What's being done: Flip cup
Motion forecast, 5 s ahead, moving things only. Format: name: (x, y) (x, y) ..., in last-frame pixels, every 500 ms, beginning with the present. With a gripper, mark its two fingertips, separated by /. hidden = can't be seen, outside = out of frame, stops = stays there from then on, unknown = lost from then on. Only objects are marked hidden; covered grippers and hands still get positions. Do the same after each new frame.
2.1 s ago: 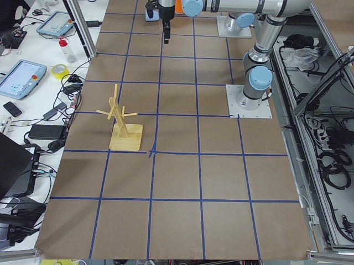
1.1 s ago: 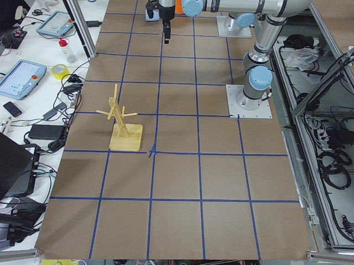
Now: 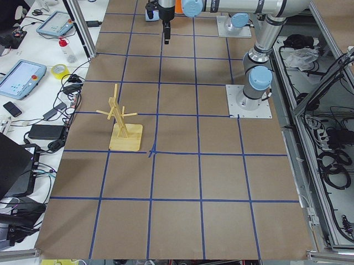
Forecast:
light blue cup: (152, 16) (152, 16) (152, 16) (152, 16) (152, 16) (152, 15) (150, 14) (147, 17) (146, 24) (144, 31) (145, 42)
robot's right gripper: (154, 7)/outside (154, 13)/(154, 6) (158, 18)/(157, 11) (156, 20)/(155, 13) (154, 22)/(153, 15) (153, 21)/(152, 19) (151, 19)/(151, 18) (148, 21)/(148, 20) (147, 28)/(146, 27) (147, 36)/(145, 35) (147, 44)/(145, 44)

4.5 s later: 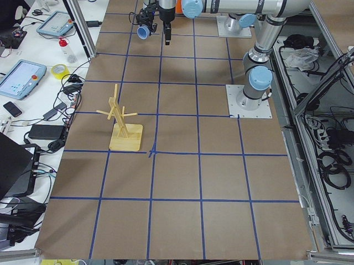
light blue cup: (144, 31) (145, 42) (146, 53) (149, 59) (149, 61) stops
robot's left gripper: (167, 46)/(166, 35) (167, 46)/(166, 35) (168, 46)/(166, 35) (168, 46)/(166, 35) (168, 46)/(166, 35) (168, 46)/(166, 35) (168, 46)/(166, 36) (168, 46)/(166, 36) (168, 46)/(167, 36) (168, 47)/(166, 36) (160, 58)/(160, 47)
robot's right gripper: (146, 36)/(145, 35) (147, 45)/(145, 44) (147, 56)/(145, 56) (150, 63)/(148, 62) (157, 67)/(146, 65) (153, 59)/(141, 56) (144, 36)/(134, 29) (150, 14)/(143, 6) (156, 6)/outside outside outside

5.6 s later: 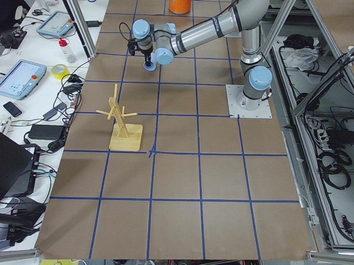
light blue cup: (150, 62) (150, 62) (150, 62) (151, 62) (151, 62) (149, 64) (146, 66) (142, 69) (138, 74) (134, 81) (131, 87)
robot's left gripper: (150, 65)/(149, 51) (146, 63)/(144, 50) (148, 68)/(146, 55) (150, 68)/(148, 55) (150, 66)/(148, 55) (149, 61)/(148, 58) (146, 59)/(146, 58) (142, 63)/(142, 61) (138, 72)/(138, 71) (132, 79)/(132, 78) (131, 84)/(131, 83)

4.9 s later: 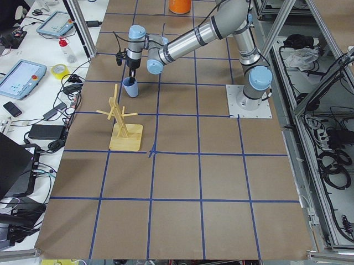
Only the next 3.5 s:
robot's left gripper: (131, 84)/(131, 83) (131, 85)/(131, 83) (129, 84)/(130, 76) (130, 72)/(131, 63) (149, 56)/(149, 46) (169, 43)/(169, 33) (171, 39)/(171, 28) (164, 39)/(164, 28)

